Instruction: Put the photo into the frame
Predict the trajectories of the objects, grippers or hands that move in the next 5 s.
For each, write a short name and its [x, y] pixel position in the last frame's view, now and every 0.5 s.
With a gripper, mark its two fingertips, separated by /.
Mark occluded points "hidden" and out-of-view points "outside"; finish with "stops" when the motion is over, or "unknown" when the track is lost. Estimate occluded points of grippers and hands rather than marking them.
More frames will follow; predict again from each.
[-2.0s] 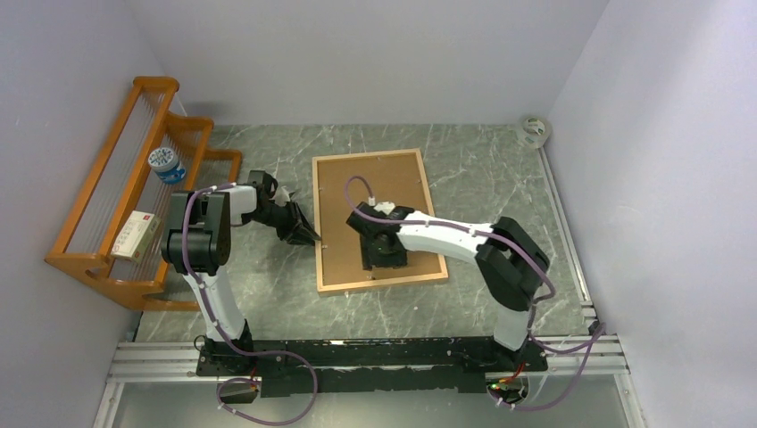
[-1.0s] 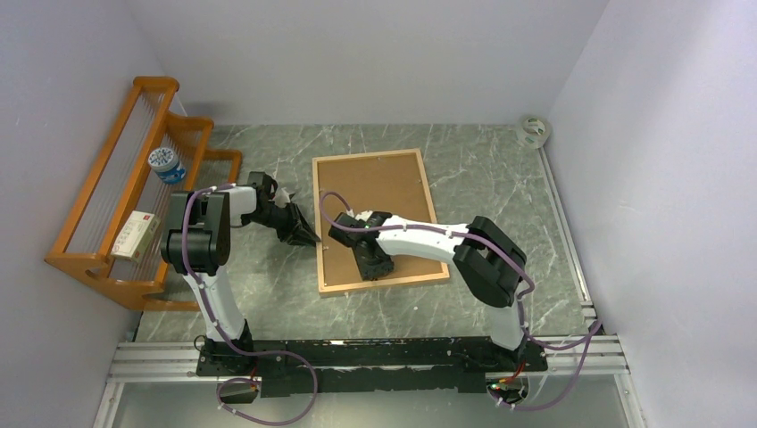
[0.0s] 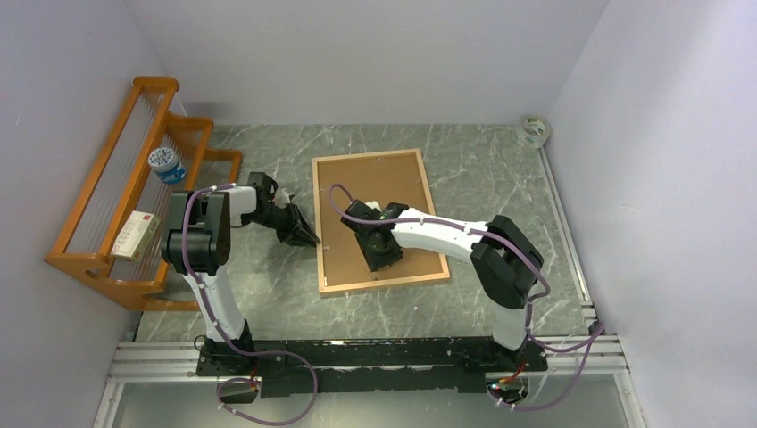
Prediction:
robot's left gripper: [317, 245]/[319, 242] [319, 245]/[321, 243] [319, 245]/[321, 243] [319, 245]/[321, 243] [320, 245]/[321, 243] [320, 245]/[321, 243] [319, 245]/[321, 243] [294, 231]/[303, 223] [280, 247]/[292, 236] [284, 253]/[295, 241] [304, 256]/[317, 239]
robot's right gripper: [378, 268]/[389, 263] [375, 279]/[382, 275] [377, 274]/[387, 270] [382, 272]/[392, 268] [380, 279]/[391, 272] [376, 279]/[394, 269] [377, 269]/[397, 260] [346, 219]/[366, 215] [317, 225]/[335, 220] [321, 234]/[327, 232] [331, 234]/[332, 233]

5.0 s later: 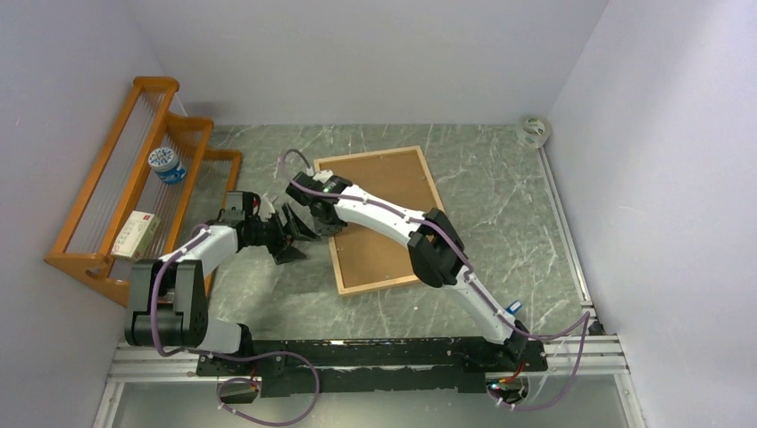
wooden picture frame with photo: [382, 218] [373, 213] [370, 210] [352, 187] [332, 173] [319, 162] [341, 170] [351, 174] [355, 176] [365, 188] [371, 215]
robot's left gripper: [307, 255]/[320, 238] [323, 248]/[331, 237] [325, 239]/[327, 236] [305, 189]/[309, 187] [274, 152]/[280, 152] [299, 154]/[304, 156] [330, 170]/[335, 173] [343, 176]/[349, 180] [352, 182]/[359, 187] [364, 195]/[390, 217] [348, 195]/[376, 200]
robot's right gripper: [331, 232]/[333, 232] [320, 215]/[322, 214] [315, 208]/[326, 208] [370, 138]/[392, 145] [363, 154]/[382, 160] [351, 147]/[377, 160] [375, 118]/[395, 141] [392, 115]/[408, 139] [383, 128]/[394, 142] [402, 150]/[407, 156] [422, 213]/[426, 218]

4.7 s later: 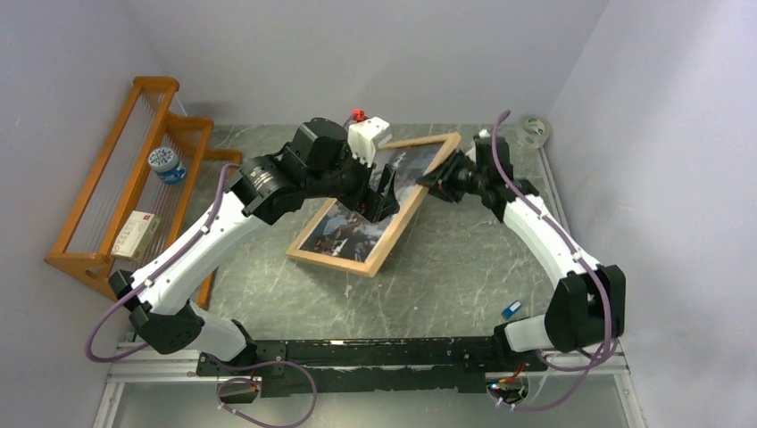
wooden picture frame with photo: [371, 203] [370, 226] [371, 230] stops
robot's left gripper: [370, 188]/[398, 207] [313, 206]/[340, 201] [294, 208]/[319, 201] [304, 214]/[323, 205] [308, 227]/[321, 220] [323, 267]/[344, 264] [314, 263]/[343, 265] [317, 193]/[344, 191] [308, 172]/[330, 164] [313, 182]/[333, 175] [303, 193]/[323, 187]
robot's right gripper: [417, 182]/[422, 187] [420, 221]/[426, 227] [422, 226]/[436, 241] [437, 222]/[455, 239] [425, 203]/[442, 218] [400, 168]/[416, 179] [396, 152]/[414, 162] [431, 201]/[451, 214] [439, 274]/[463, 291] [429, 269]/[449, 288] [434, 246]/[453, 265]

